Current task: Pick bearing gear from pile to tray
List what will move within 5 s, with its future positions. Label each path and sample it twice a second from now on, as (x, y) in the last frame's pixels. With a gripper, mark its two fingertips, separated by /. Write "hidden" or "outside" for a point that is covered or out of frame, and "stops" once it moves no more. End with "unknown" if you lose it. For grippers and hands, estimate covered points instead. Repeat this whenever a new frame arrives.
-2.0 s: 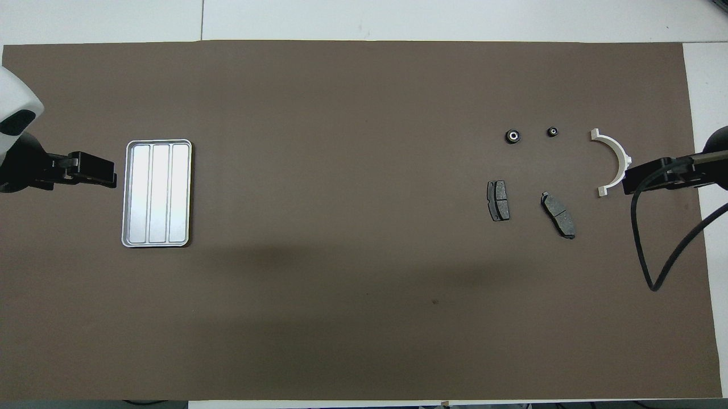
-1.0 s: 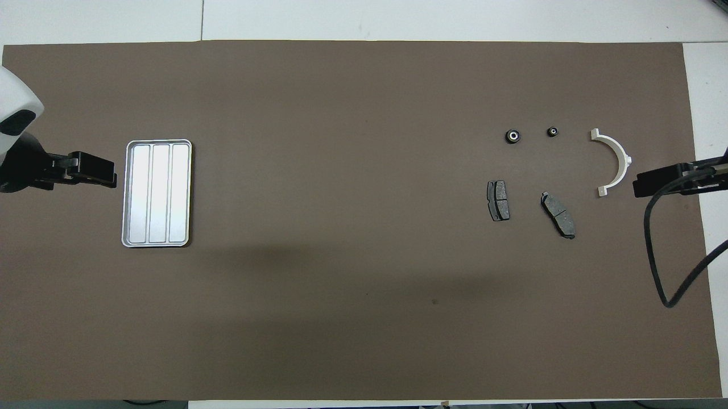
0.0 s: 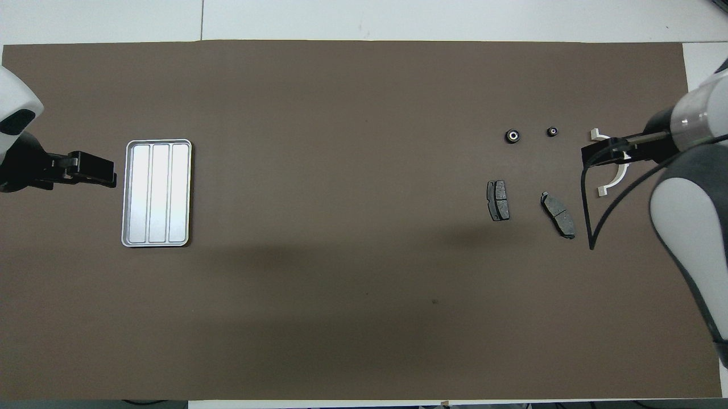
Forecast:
robot's right gripper: (644, 154)/(587, 161) (583, 144)/(537, 149) (550, 142)/(510, 144) (532, 136)/(493, 137) (532, 131)/(493, 132) (533, 131)/(494, 133) (530, 133)/(496, 134) (518, 135)/(504, 135) (526, 134)/(511, 135) (460, 153)/(441, 149) (348, 198)/(332, 189)

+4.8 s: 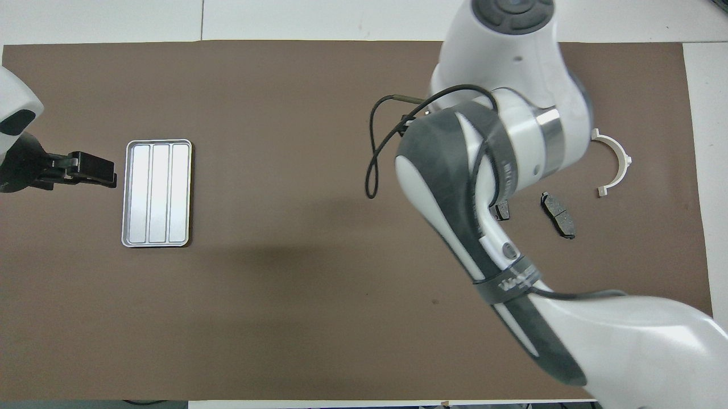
robot's left gripper: (109, 180)/(49, 182) (109, 180)/(49, 182) (109, 180)/(49, 182) (109, 180)/(49, 182) (109, 180)/(49, 182) (109, 180)/(49, 182) (109, 181)/(49, 184) (171, 185)/(116, 199) (286, 197)/(244, 215) (331, 213)/(297, 232) (327, 207)/(295, 226)
robot's right gripper: (377, 187)/(360, 179) (316, 217)/(302, 208) (310, 212)/(297, 203) (314, 214)/(302, 206) (339, 212)/(311, 193) (461, 136)/(412, 128) (574, 98)/(529, 107) (587, 120)/(547, 129) (577, 124)/(539, 133) (573, 127)/(536, 136) (570, 133)/(536, 138)

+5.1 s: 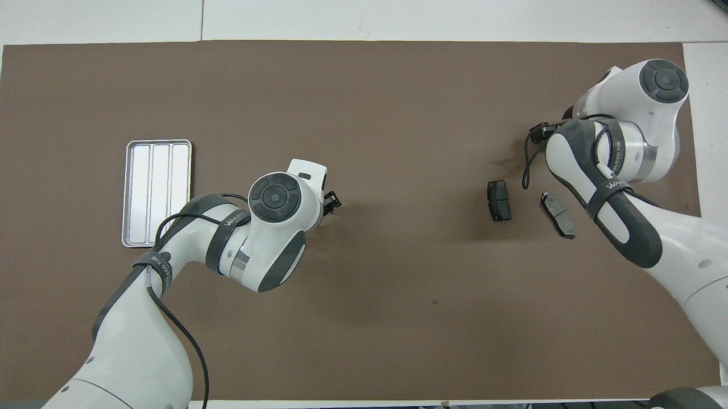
larger black bearing gear: hidden hidden hidden (248, 204) (169, 203) (144, 212) (153, 217) stops
robot's left gripper: (326, 208)/(295, 226) (316, 205)/(292, 219) (310, 206)/(298, 213) (277, 199)/(264, 206) (162, 196)/(147, 199) (157, 209)/(142, 209) (162, 213)/(148, 213) (168, 210)/(141, 212) (180, 197)/(140, 199) (182, 195)/(141, 199) (189, 188)/(149, 196)
robot's right gripper: (570, 133)/(536, 138) (564, 132)/(540, 135) (559, 132)/(544, 134) (559, 132)/(549, 134) (560, 133)/(550, 135) (509, 143)/(497, 141) (396, 177)/(385, 171) (328, 208)/(319, 201) (314, 200)/(306, 193) (317, 200)/(309, 193) (345, 199)/(325, 182)

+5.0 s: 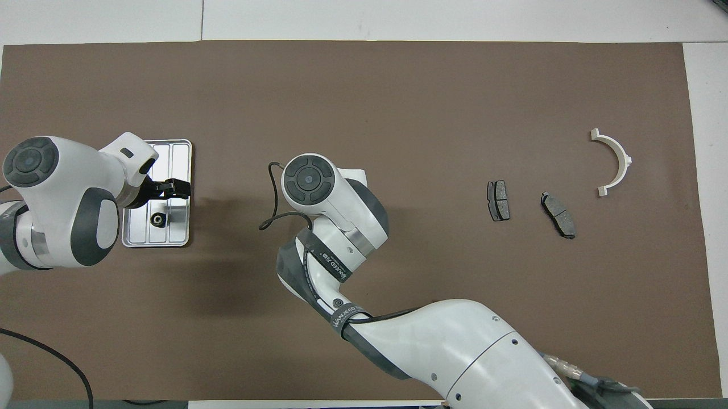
smaller black bearing gear: hidden (321, 200) hidden hidden hidden hidden (171, 173) (157, 172) (159, 176) stops
robot's left gripper: (186, 189)/(146, 196) (267, 184)/(229, 202) (335, 188)/(307, 204) (332, 188)/(308, 202) (329, 191)/(310, 202) (312, 190)/(303, 195) (197, 167)/(187, 170) (151, 171)/(141, 173) (162, 173)/(152, 174) (168, 176)/(142, 178) (119, 186)/(69, 192)
robot's right gripper: (342, 201)/(323, 186) (435, 150)/(392, 132) (568, 104)/(518, 110) (618, 90)/(565, 99) (664, 98)/(603, 107) (693, 136)/(627, 146) (698, 164)/(631, 174) (694, 166)/(628, 175) stops

